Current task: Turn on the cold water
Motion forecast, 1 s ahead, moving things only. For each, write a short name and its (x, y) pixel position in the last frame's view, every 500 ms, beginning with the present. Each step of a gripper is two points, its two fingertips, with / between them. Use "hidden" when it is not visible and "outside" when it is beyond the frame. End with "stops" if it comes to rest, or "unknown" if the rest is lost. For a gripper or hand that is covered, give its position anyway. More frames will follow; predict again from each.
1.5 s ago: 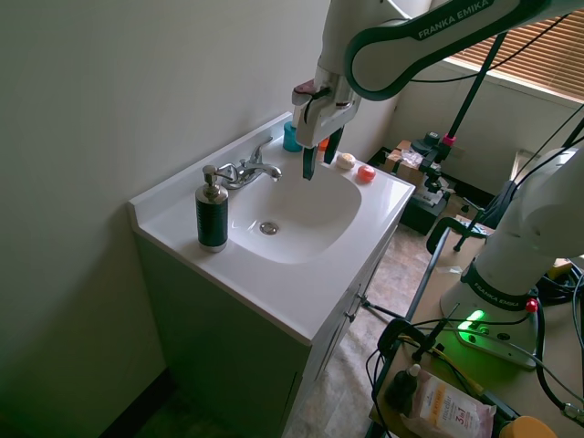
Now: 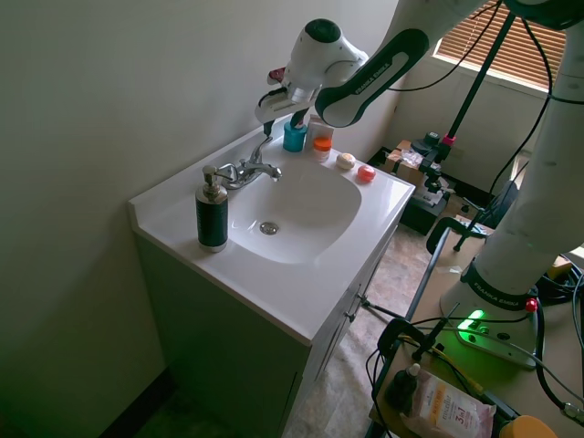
robot gripper: (267, 136)/(293, 127) (261, 144)/(287, 137) (277, 159)/(303, 149)

